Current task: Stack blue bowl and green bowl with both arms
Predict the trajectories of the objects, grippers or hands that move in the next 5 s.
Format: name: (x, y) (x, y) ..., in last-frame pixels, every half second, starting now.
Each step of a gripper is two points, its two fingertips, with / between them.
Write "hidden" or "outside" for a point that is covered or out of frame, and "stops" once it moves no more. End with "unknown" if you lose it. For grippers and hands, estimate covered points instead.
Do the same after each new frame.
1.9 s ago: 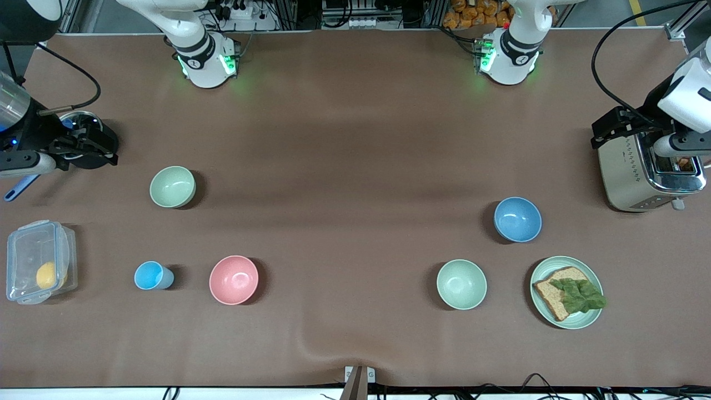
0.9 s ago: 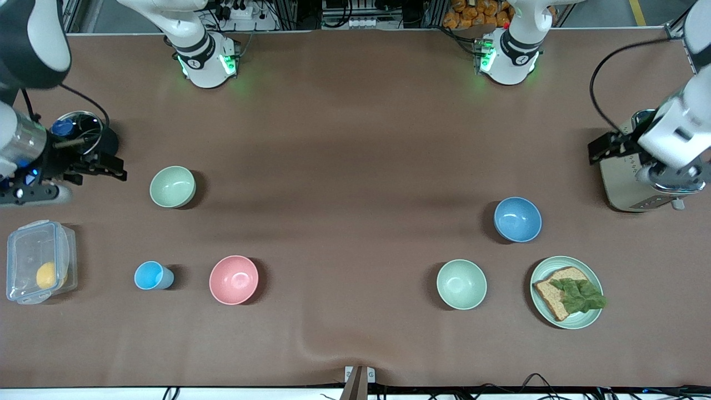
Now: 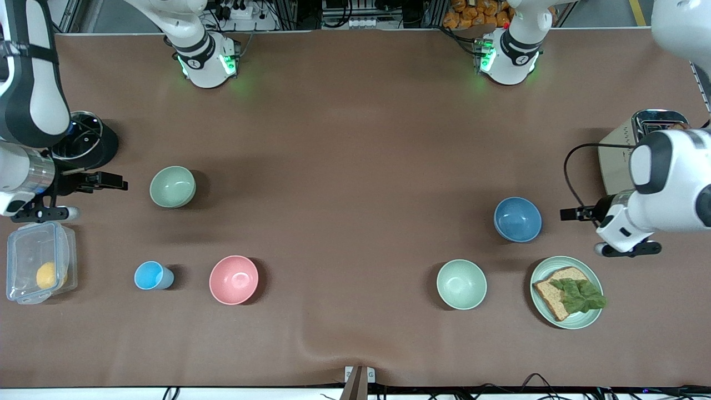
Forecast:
green bowl: (172, 187) (172, 187) (172, 187) (174, 186) (176, 186) (180, 186) (220, 188) (276, 181) (308, 174) (335, 167) (363, 160)
blue bowl: (518, 219) (518, 219) (518, 219) (516, 223) (514, 227) (501, 228) (489, 227) (488, 227) (485, 217) (482, 205) (479, 194)
robot's left gripper: (563, 216)/(596, 213) (534, 215)/(564, 214) (524, 221)/(539, 220) (531, 222)/(533, 222) (538, 232)/(540, 232) (519, 226)/(521, 226) (506, 224)/(508, 223) (506, 224)/(508, 223) (506, 215)/(508, 215) (495, 205)/(497, 205) (495, 192)/(497, 192)
robot's right gripper: (93, 190)/(125, 187) (114, 197)/(143, 193) (133, 193)/(159, 189) (148, 191)/(163, 188) (155, 190)/(156, 190) (159, 191)/(159, 191) (197, 189)/(198, 189) (256, 179)/(257, 179) (314, 165)/(315, 165) (339, 158)/(340, 159) (349, 151)/(351, 152)

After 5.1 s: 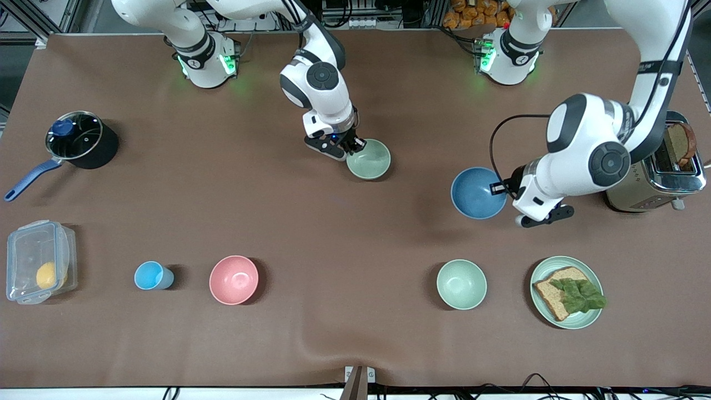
blue bowl: (479, 192) (464, 187) (420, 183) (381, 162) (370, 156) stops
robot's left gripper: (496, 189)/(498, 189) (487, 182)/(489, 181) (435, 182)/(437, 182) (400, 162)/(402, 162) (389, 156)/(391, 156) (385, 161)/(387, 161) (376, 165)/(395, 165) (401, 185)/(434, 183) (467, 214)/(503, 208) (530, 192)/(572, 184) (582, 146)/(628, 138)
robot's right gripper: (349, 152)/(352, 153) (339, 151)/(359, 163) (328, 158)/(344, 179) (337, 159)/(350, 182) (338, 161)/(350, 183) (338, 161)/(350, 183) (338, 161)/(350, 183) (333, 163)/(345, 185) (290, 171)/(304, 194) (231, 171)/(251, 196) (174, 174)/(198, 194)

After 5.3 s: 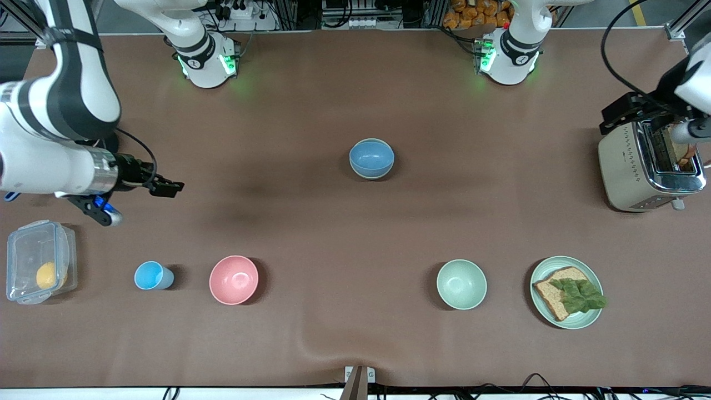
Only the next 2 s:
robot's left gripper: (601, 132)/(648, 127) (601, 132)/(647, 129) (588, 129)/(634, 127) stops
robot's right gripper: (155, 168)/(181, 186) (120, 152)/(155, 163) (84, 128)/(127, 134) (71, 143)/(117, 144) (71, 145)/(118, 145)

